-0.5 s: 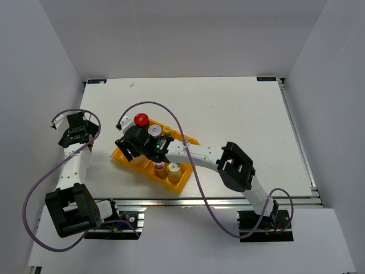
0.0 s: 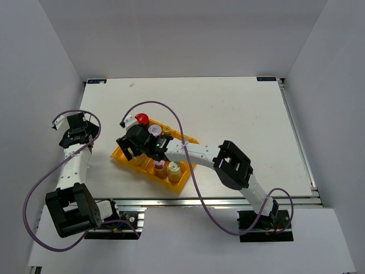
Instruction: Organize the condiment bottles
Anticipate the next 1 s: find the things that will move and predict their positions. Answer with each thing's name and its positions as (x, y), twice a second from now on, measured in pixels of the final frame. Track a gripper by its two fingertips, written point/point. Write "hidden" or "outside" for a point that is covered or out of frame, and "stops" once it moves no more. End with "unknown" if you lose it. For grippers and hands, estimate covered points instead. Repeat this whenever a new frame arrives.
robot's left gripper: (81, 147)/(92, 131) (83, 147)/(94, 131) (95, 138)/(107, 125)
robot's right gripper: (125, 151)/(139, 141) (128, 130)/(145, 118) (239, 119)/(257, 123)

